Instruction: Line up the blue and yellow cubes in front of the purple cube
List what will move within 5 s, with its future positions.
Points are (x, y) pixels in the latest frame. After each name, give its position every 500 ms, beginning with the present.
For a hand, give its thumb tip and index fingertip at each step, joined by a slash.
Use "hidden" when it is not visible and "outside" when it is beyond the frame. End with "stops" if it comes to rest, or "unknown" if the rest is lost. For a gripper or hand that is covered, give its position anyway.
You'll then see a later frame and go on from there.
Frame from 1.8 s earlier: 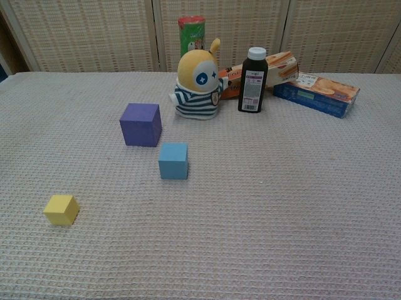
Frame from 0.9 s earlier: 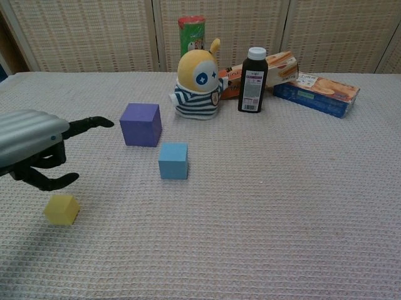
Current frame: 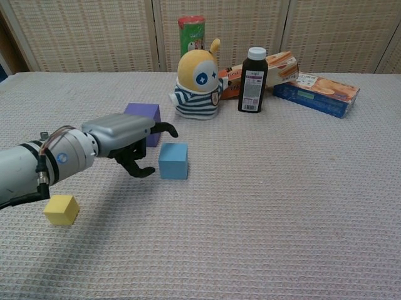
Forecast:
light blue cube: (174, 161) (173, 157) (154, 152) (137, 150) (132, 149) (132, 149) (132, 149) (133, 148) (134, 146) stops
robot hand: (154, 169)/(176, 136) (160, 164)/(175, 138) (143, 157)/(156, 135) (125, 154)/(138, 133) (122, 153)/(138, 129) (123, 153)/(142, 124) (108, 192)/(131, 164) (103, 190)/(127, 161) (104, 188)/(128, 159) (106, 188)/(129, 159) (95, 191)/(121, 159)

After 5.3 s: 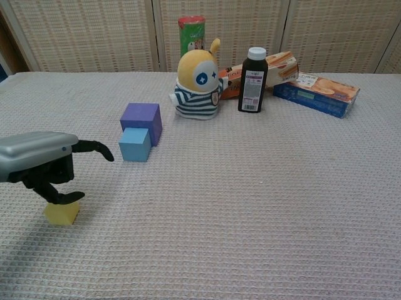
yellow cube: (61, 209) (61, 209) (63, 209) (65, 200) (107, 179) (127, 167) stops
robot hand: (83, 194)/(112, 160) (45, 214)/(75, 178) (56, 217)/(78, 190) (60, 208)/(73, 187) (101, 186)/(114, 166) (123, 173)/(133, 155) (127, 174)/(138, 157) (125, 173)/(136, 155) (124, 173)/(139, 153) (118, 181)/(136, 161) (105, 198)/(125, 181)

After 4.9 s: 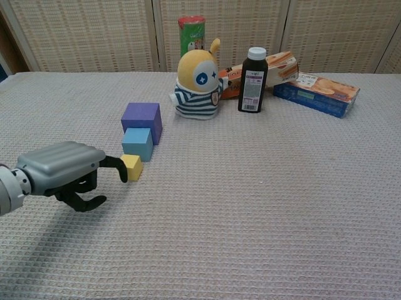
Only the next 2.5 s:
robot hand: (105, 198)/(125, 181) (105, 199)/(131, 177) (107, 195)/(133, 174) (109, 194)/(133, 173) (109, 196)/(134, 174) (55, 192)/(86, 159)

